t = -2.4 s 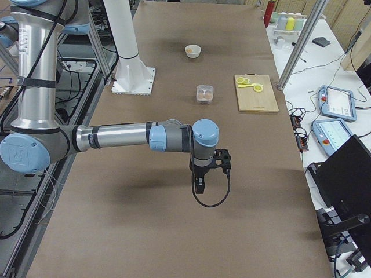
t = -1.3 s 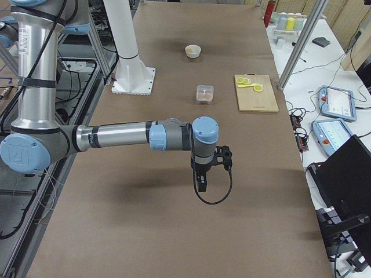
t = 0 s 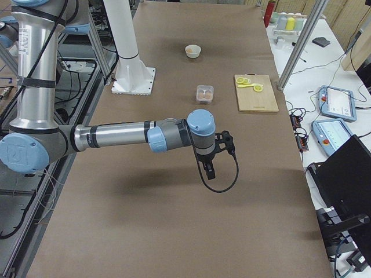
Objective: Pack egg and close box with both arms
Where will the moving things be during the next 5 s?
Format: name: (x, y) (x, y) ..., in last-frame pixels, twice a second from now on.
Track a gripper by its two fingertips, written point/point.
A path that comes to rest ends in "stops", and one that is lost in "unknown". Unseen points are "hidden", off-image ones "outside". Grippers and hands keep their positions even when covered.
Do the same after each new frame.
robot's left gripper: outside (216, 3)/(210, 6) (211, 19)/(203, 21) (205, 34)/(196, 36) (199, 42)/(191, 43) (195, 45)/(188, 46) (194, 47)/(186, 48) (193, 48)/(186, 48) stops
robot's right gripper: (204, 157)/(210, 176) (210, 145)/(217, 162) (215, 126)/(223, 141) (215, 117)/(223, 131) (212, 111)/(219, 123) stops

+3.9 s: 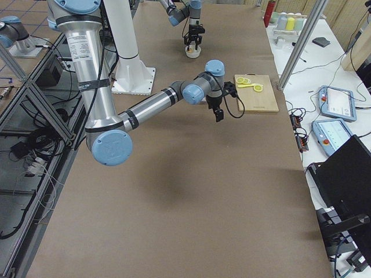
brown egg: (190, 51) (190, 51) (191, 51) (191, 50) (191, 50) (191, 49) (193, 52) (198, 61) (202, 68) hidden hidden
robot's left gripper: (193, 48)/(185, 49) (193, 49)/(186, 50) (192, 49)/(186, 50) (191, 49)/(186, 50) (191, 49)/(186, 50) (190, 48)/(185, 48) (195, 52)/(190, 52) (204, 62)/(199, 62) (204, 73)/(199, 73) (204, 82)/(199, 83) (205, 83)/(199, 84)
robot's right gripper: (211, 109)/(218, 121) (211, 109)/(218, 121) (211, 109)/(218, 121) (211, 109)/(218, 121) (211, 109)/(218, 121) (211, 108)/(219, 120) (212, 107)/(219, 119) (213, 108)/(219, 119) (216, 103)/(221, 115) stops

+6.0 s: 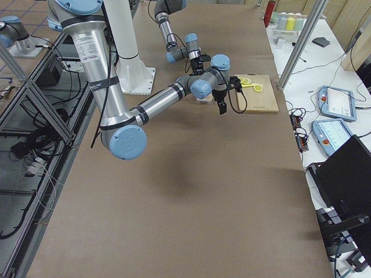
robot's left gripper: (204, 86)/(199, 87) (204, 86)/(199, 87) (205, 86)/(199, 87) (206, 84)/(198, 87) (208, 82)/(201, 83) (206, 78)/(203, 78) (207, 66)/(206, 66) (217, 32)/(216, 34) (219, 11)/(217, 14) (219, 3)/(215, 7) (218, 3)/(214, 6)
robot's right gripper: (216, 101)/(222, 113) (216, 101)/(222, 113) (217, 101)/(222, 113) (216, 101)/(222, 113) (216, 100)/(222, 113) (216, 100)/(221, 112) (216, 98)/(220, 110) (214, 94)/(215, 107) (205, 95)/(204, 106) (200, 93)/(199, 98) (198, 87)/(198, 87)

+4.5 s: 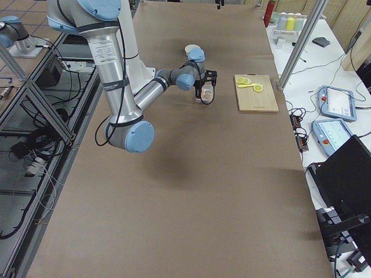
robot's left gripper: (219, 3)/(215, 7) (218, 3)/(214, 6) (215, 2)/(213, 5) outside outside outside outside outside outside stops
robot's right gripper: (200, 93)/(199, 98) (198, 87)/(198, 87) (201, 84)/(201, 84) (211, 87)/(211, 87) (222, 91)/(222, 97) (232, 107)/(235, 121) (226, 141)/(231, 158) (201, 177)/(203, 198) (193, 187)/(193, 209) (198, 182)/(200, 203) (199, 180)/(202, 201)

